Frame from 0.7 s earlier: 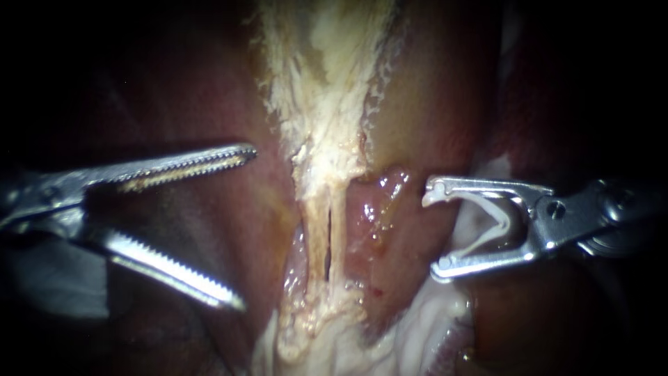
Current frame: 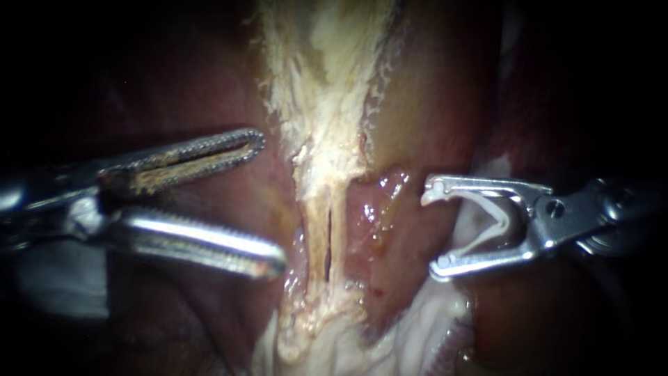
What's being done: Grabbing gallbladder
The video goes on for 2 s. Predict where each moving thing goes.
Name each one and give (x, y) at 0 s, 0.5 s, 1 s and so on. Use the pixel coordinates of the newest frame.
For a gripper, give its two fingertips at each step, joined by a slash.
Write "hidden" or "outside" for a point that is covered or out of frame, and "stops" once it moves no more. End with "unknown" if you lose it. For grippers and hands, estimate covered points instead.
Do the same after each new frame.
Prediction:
left gripper: (263, 139)/(284, 266) (281, 128)/(318, 198) (297, 132)/(326, 180) (320, 145)/(327, 156) (311, 145)/(316, 156)

